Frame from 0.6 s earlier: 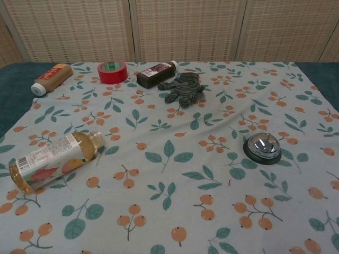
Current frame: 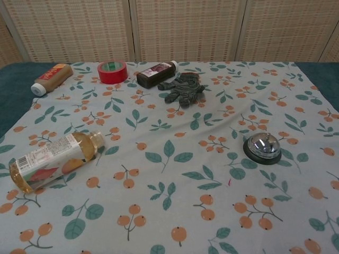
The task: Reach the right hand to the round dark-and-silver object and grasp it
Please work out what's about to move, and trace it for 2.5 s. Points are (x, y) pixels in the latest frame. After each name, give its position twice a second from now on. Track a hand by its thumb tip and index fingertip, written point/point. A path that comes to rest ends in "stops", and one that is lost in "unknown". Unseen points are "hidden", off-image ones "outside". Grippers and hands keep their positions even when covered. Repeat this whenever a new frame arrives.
five-fingered robot hand: outside (306, 132)/(261, 117) (285, 137)/(248, 126) (284, 133)/(246, 122) (276, 138)/(240, 131) (338, 120)/(297, 102)

